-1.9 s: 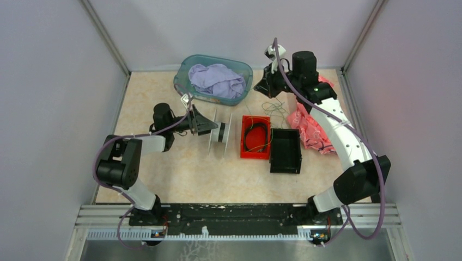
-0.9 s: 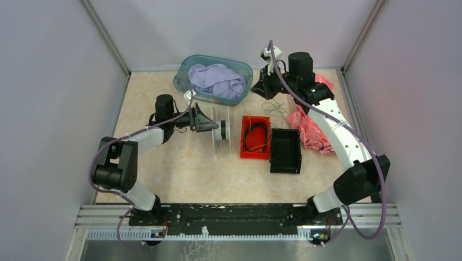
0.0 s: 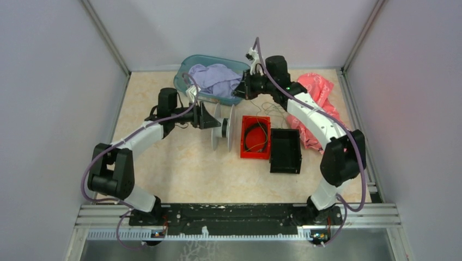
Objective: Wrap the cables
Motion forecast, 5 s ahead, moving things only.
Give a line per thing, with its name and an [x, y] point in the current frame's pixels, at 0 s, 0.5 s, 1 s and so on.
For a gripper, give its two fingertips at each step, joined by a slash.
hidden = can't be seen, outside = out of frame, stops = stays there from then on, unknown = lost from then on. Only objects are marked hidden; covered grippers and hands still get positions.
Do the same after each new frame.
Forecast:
grey cable spool: [224, 128] [223, 129] [223, 133] [221, 138] [218, 144] [218, 147] [215, 151] [215, 147] [217, 132] [224, 119] [230, 115]
robot's left gripper: [216, 122]/[221, 124] [214, 120]/[220, 124] [215, 124]/[226, 128] [213, 123]/[225, 126] [212, 120]/[221, 123] [209, 126]/[216, 130] [209, 134]/[213, 136] [213, 133]/[213, 133] [213, 115]/[213, 115] [221, 103]/[221, 103] [226, 99]/[226, 99]
robot's right gripper: [231, 94]/[231, 94] [229, 97]/[229, 97] [229, 96]/[229, 96] [229, 103]/[229, 103] [231, 104]/[231, 104] [232, 105]/[232, 105] [232, 103]/[232, 103] [233, 101]/[233, 101] [253, 78]/[253, 78] [256, 71]/[256, 71] [255, 73]/[255, 73]

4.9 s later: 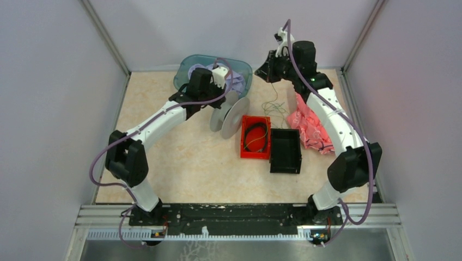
grey cable spool: [230, 115] [231, 115] [231, 115] [231, 115] [231, 115] [231, 115] [231, 115] [229, 118] [227, 121] [225, 123] [224, 124]
robot's left gripper: [225, 100]/[225, 100] [226, 100]/[229, 102] [220, 100]/[229, 105] [208, 103]/[221, 110] [211, 102]/[224, 107] [218, 100]/[231, 103] [221, 102]/[235, 107] [220, 104]/[231, 109] [221, 105]/[227, 109] [220, 108]/[224, 110] [219, 110]/[222, 112]
robot's right gripper: [255, 72]/[255, 72] [253, 75]/[253, 75] [247, 80]/[247, 80] [240, 81]/[240, 81] [241, 82]/[241, 82] [240, 84]/[240, 84] [239, 86]/[239, 86] stops

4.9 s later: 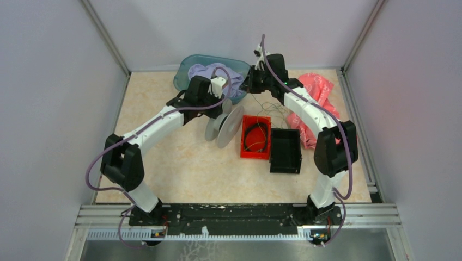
grey cable spool: [224, 124] [223, 123] [222, 123] [219, 112] [215, 99] [215, 93] [217, 89] [215, 83] [208, 76] [202, 69] [198, 67]
thin green wire: [263, 116] [263, 116] [263, 116] [263, 117] [263, 119] [261, 120] [259, 120] [258, 119] [257, 119] [256, 119] [249, 120]
robot's left gripper: [219, 110]/[222, 112] [221, 111]/[221, 111] [220, 111]/[220, 111] [215, 99]/[215, 99] [208, 89]/[208, 89] [206, 78]/[206, 78] [207, 75]/[207, 75] [203, 73]/[203, 73] [196, 72]/[196, 72] [188, 61]/[188, 61] [181, 56]/[181, 56]
robot's right gripper: [239, 88]/[239, 88] [239, 88]/[239, 88] [239, 89]/[239, 89] [239, 91]/[248, 88] [245, 90]/[255, 84] [249, 108]/[260, 98] [244, 114]/[253, 109] [243, 117]/[244, 116] [247, 117]/[247, 117] [243, 123]/[243, 123] [226, 136]/[226, 136]

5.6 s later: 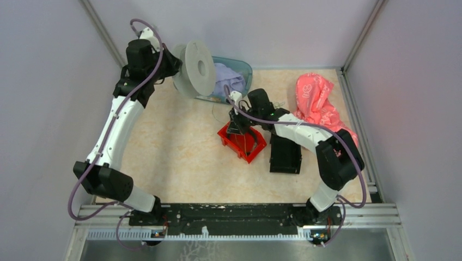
grey cable spool: [194, 70] [197, 74] [205, 86] [210, 96] [215, 103] [219, 104] [219, 99] [218, 91] [216, 90] [215, 89] [211, 84]
thin green wire: [242, 121] [237, 124] [247, 123] [257, 116] [263, 112] [265, 115] [267, 115] [270, 114] [269, 116] [268, 116] [261, 119]
robot's left gripper: [181, 61]/[181, 61] [187, 65]/[187, 65] [198, 80]/[198, 80] [205, 87]/[205, 87] [211, 93]/[211, 93] [215, 92]/[215, 92] [212, 85]/[212, 85] [210, 79]/[210, 79] [208, 77]/[208, 77] [206, 77]/[206, 77] [204, 73]/[204, 73]
robot's right gripper: [226, 131]/[226, 131] [213, 141]/[213, 141] [216, 117]/[216, 117] [231, 88]/[231, 88] [243, 78]/[243, 78] [247, 87]/[247, 87] [248, 98]/[251, 96] [248, 100]/[253, 97] [252, 109]/[257, 106] [255, 106]/[258, 104] [252, 107]/[252, 107]

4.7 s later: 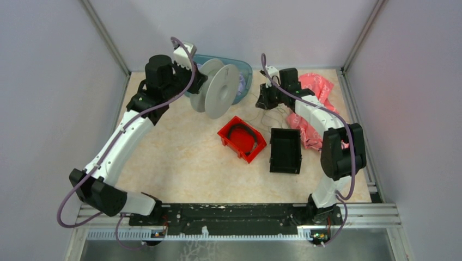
grey cable spool: [214, 89] [209, 81] [203, 81] [203, 85] [213, 94] [217, 97] [218, 96] [218, 96] [216, 94] stops
thin green wire: [267, 116] [256, 121] [252, 123] [256, 120] [261, 115] [264, 114] [266, 114] [268, 114] stops
robot's left gripper: [206, 76]/[206, 76] [199, 69]/[199, 69] [193, 69]/[193, 69] [195, 76]/[195, 76] [208, 84]/[208, 84] [215, 87]/[215, 87] [216, 89]/[216, 89] [211, 83]/[211, 83] [208, 82]/[208, 82] stops
robot's right gripper: [256, 105]/[257, 105] [242, 118]/[242, 118] [226, 125]/[226, 125] [222, 107]/[222, 107] [235, 86]/[235, 86] [251, 76]/[252, 76] [253, 90]/[257, 88] [249, 94]/[261, 86] [250, 104]/[260, 95] [246, 113]/[252, 106] [248, 106]/[248, 106]

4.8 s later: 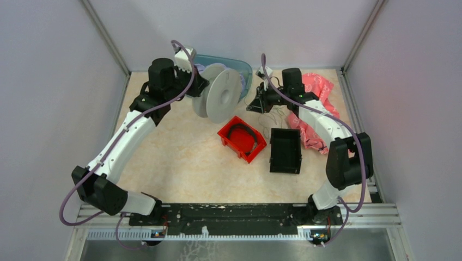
grey cable spool: [217, 93] [214, 87] [211, 82] [208, 80] [205, 85] [207, 90] [213, 98] [220, 106] stops
thin green wire: [269, 117] [267, 118] [264, 119] [252, 123] [245, 123] [245, 121] [253, 117] [259, 115] [261, 115] stops
robot's left gripper: [208, 82]/[208, 82] [206, 80]/[206, 80] [200, 70]/[200, 70] [196, 67]/[196, 67] [194, 73]/[194, 73] [198, 80]/[198, 80] [208, 89]/[208, 89] [215, 94]/[215, 94] stops
robot's right gripper: [247, 108]/[248, 107] [250, 107]/[250, 107] [242, 120]/[242, 120] [229, 137]/[229, 137] [224, 139]/[224, 139] [217, 130]/[217, 130] [217, 105]/[217, 105] [233, 91]/[233, 91] [242, 88]/[243, 88] [251, 97]/[254, 95] [255, 100]/[264, 95]

